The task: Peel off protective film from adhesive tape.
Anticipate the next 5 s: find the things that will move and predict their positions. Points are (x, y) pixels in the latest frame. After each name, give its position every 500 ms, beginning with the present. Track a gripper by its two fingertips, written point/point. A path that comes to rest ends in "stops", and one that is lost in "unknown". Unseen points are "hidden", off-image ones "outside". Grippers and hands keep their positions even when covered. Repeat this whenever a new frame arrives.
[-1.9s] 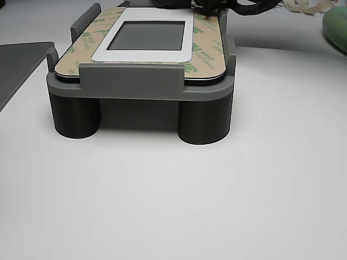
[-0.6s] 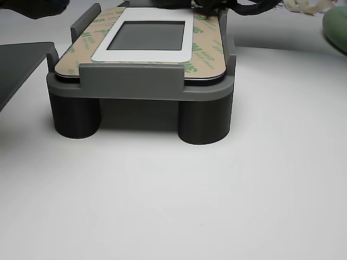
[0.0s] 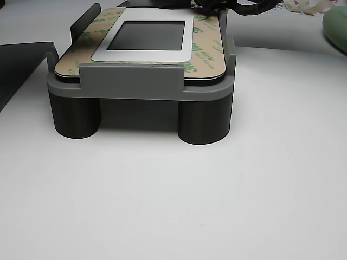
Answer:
left gripper: outside outside outside (149, 5)/(140, 8) (147, 7)/(139, 9) (146, 8)/(137, 11) (145, 10)/(136, 13) (144, 12)/(135, 14) (143, 13)/(134, 16) (142, 12)/(134, 15) (143, 10)/(134, 12)

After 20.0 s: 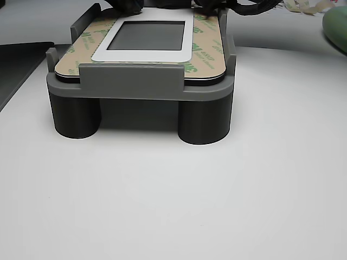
left gripper: (140, 12)/(132, 14) (141, 11)/(132, 13) (141, 10)/(133, 12) (146, 10)/(137, 13) (149, 11)/(140, 14) (146, 11)/(138, 14) (146, 11)/(137, 14) (146, 11)/(138, 14) (146, 11)/(137, 13) (144, 11)/(136, 13) (143, 11)/(134, 13)

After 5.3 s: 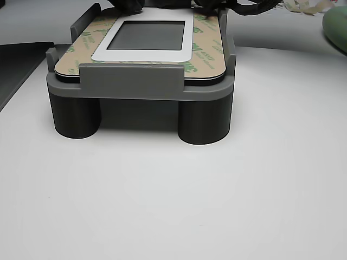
left gripper: (142, 10)/(133, 12) (143, 7)/(134, 9) (144, 4)/(135, 6) (144, 4)/(135, 6) (144, 7)/(135, 9) (143, 10)/(134, 12) (141, 9)/(133, 11) (139, 7)/(131, 10) (137, 6)/(129, 9) (136, 6)/(127, 8) (134, 5)/(126, 8)

